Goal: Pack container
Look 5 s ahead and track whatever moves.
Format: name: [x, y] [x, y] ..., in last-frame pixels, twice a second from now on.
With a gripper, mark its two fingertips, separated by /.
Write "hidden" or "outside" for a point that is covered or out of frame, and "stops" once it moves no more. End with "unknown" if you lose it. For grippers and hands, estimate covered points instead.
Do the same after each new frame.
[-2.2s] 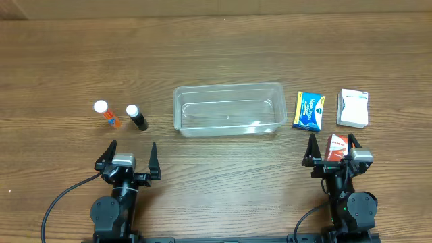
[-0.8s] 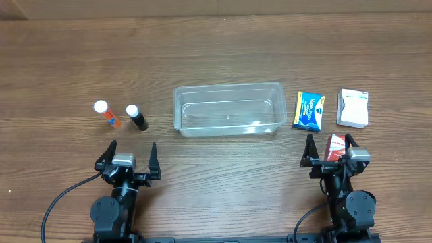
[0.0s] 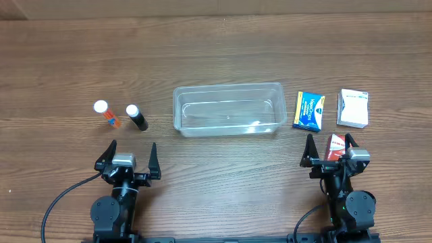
robot's right gripper: [310, 136]/[346, 136] [310, 136]/[346, 136] [310, 136]/[346, 136] [310, 136]/[346, 136] [310, 136]/[346, 136] [310, 136]/[346, 136] [310, 136]/[346, 136] [310, 134]/[345, 131] [308, 132]/[337, 130] [323, 82]/[363, 91] [323, 73]/[357, 87]

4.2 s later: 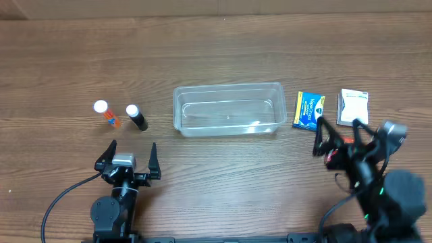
blue VapoDrops box: [308, 111] [308, 111] [308, 111] [308, 111] [308, 111] [313, 113] [314, 113] [314, 113] [314, 113] [315, 114] [311, 97]
robot's right gripper: [320, 118]/[354, 120] [313, 64]/[353, 72] [315, 84]/[347, 96] [300, 102]/[330, 110] [295, 104]/[324, 113] [300, 116]/[326, 123] [296, 81]/[331, 88] [304, 112]/[335, 119] [299, 118]/[328, 124] [305, 116]/[326, 121] [297, 95]/[321, 98]

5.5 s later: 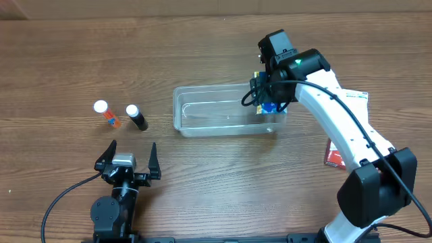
blue VapoDrops box: [269, 92] [268, 98] [265, 104] [261, 110] stops
white box: [353, 108] [353, 108] [353, 108] [353, 108] [353, 108] [353, 108] [355, 109] [350, 100] [319, 97] [275, 104] [243, 109]
robot's right gripper: [257, 98]/[283, 95] [254, 102]/[278, 99] [253, 106]/[279, 102] [257, 101]/[287, 96] [338, 61]/[370, 75] [346, 96]/[376, 107] [342, 105]/[372, 113] [342, 112]/[363, 119] [274, 85]/[299, 83] [237, 108]/[260, 105] [230, 111]/[254, 110]

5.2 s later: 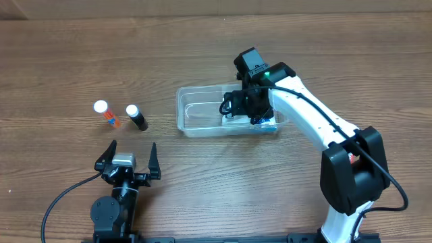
blue VapoDrops box: [261, 111] [261, 111] [261, 111] [264, 111] [274, 109] [275, 109] [275, 109] [275, 109] [275, 109] [275, 109] hidden
white box: [238, 110] [234, 111] [234, 111] [239, 111] [248, 109] stops
red box: [340, 151] [340, 151] [340, 151] [340, 151] [340, 151] [340, 151] [340, 151] [340, 152] [341, 152] [326, 128] [265, 103]
clear plastic container: [233, 109] [233, 109] [233, 109] [236, 108] [244, 107] stops
robot's right gripper: [228, 115]/[255, 114] [228, 115]/[243, 113] [222, 120]/[222, 120] [236, 116]/[236, 116] [240, 103]/[240, 103] [344, 57]/[377, 73] [335, 132]/[364, 149] [325, 143]/[354, 158] [329, 148]/[349, 159] [332, 113]/[355, 123] [239, 95]/[263, 93]

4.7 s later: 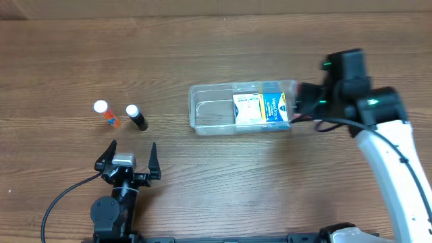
blue VapoDrops box: [275, 109] hidden [275, 109] [275, 109] [275, 109] [275, 109] [275, 109] [275, 109] [274, 109] [281, 108] [286, 105]
white box: [248, 109] [248, 109] hidden hidden [248, 109] [248, 109] [248, 109] [248, 109] [248, 109] [256, 108] [259, 106]
red box: [311, 106] [226, 101] [220, 110] [219, 113] [217, 113] [218, 114] [218, 114] [219, 114] [219, 114] [229, 112] [234, 111]
clear plastic container: [245, 107] [245, 107] [245, 107] [245, 107] [245, 107] [245, 107] [245, 107] [245, 107] [244, 107] [253, 106] [258, 104]
robot's right gripper: [293, 100]/[317, 104] [216, 102]/[237, 99] [208, 114]/[229, 111] [212, 116]/[233, 112] [206, 110]/[206, 110] [210, 116]/[210, 116] [215, 112]/[215, 112] [223, 110]/[223, 110] [196, 117]/[196, 117] [216, 115]/[216, 115] [205, 98]/[208, 97]

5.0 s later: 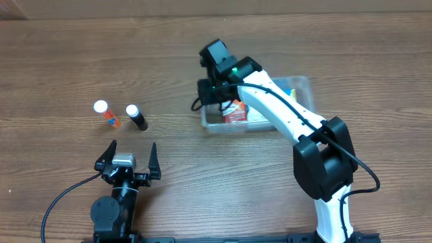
orange tube with white cap: [108, 115] [108, 115] [108, 115] [108, 115] [108, 115] [108, 115] [108, 115] [108, 115] [108, 115] [103, 110] [117, 80]
robot's left gripper: [116, 142]/[153, 144] [116, 142]/[153, 144] [116, 141]/[153, 144] [120, 142]/[155, 144] [103, 140]/[138, 135] [67, 97]/[112, 83] [73, 119]/[105, 99] [87, 114]/[112, 101] [101, 115]/[117, 107] [104, 118]/[113, 114] [93, 76]/[105, 72]
robot's right gripper: [205, 98]/[208, 97] [205, 84]/[212, 83] [348, 22]/[384, 42] [380, 39]/[410, 68] stops

